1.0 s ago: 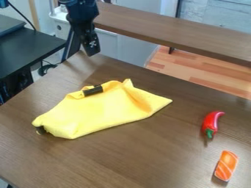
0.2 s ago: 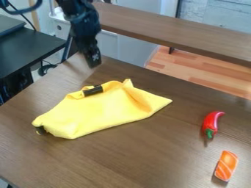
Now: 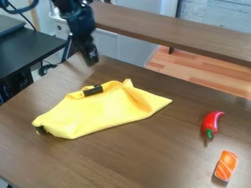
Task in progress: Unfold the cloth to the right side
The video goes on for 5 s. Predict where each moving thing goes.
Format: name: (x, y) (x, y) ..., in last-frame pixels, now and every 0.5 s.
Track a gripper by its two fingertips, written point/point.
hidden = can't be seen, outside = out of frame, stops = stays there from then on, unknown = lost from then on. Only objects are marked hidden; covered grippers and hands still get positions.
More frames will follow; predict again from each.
yellow cloth: (100, 110) (100, 110) (100, 110) (100, 110) (100, 110) (100, 109) (100, 109) (100, 108) (98, 104) (96, 113) (92, 121)
black robot gripper: (93, 64)/(85, 57) (87, 70)/(80, 62) (86, 77)/(79, 69) (91, 86)/(83, 76) (95, 94)/(88, 83) (96, 97)/(90, 87) (95, 95)/(91, 89) (94, 91)/(92, 88) (95, 78)/(93, 75) (122, 106)/(120, 102) (132, 139)/(131, 132)

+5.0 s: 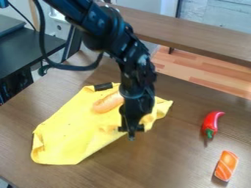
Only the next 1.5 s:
yellow cloth: (92, 121) (102, 130) (110, 138) (114, 144)
toy sausage: (110, 102) (110, 102) (111, 104) (113, 108)
black robot gripper: (132, 139)/(131, 132) (133, 170)/(133, 161) (135, 187)/(136, 181) (136, 187)/(137, 187)

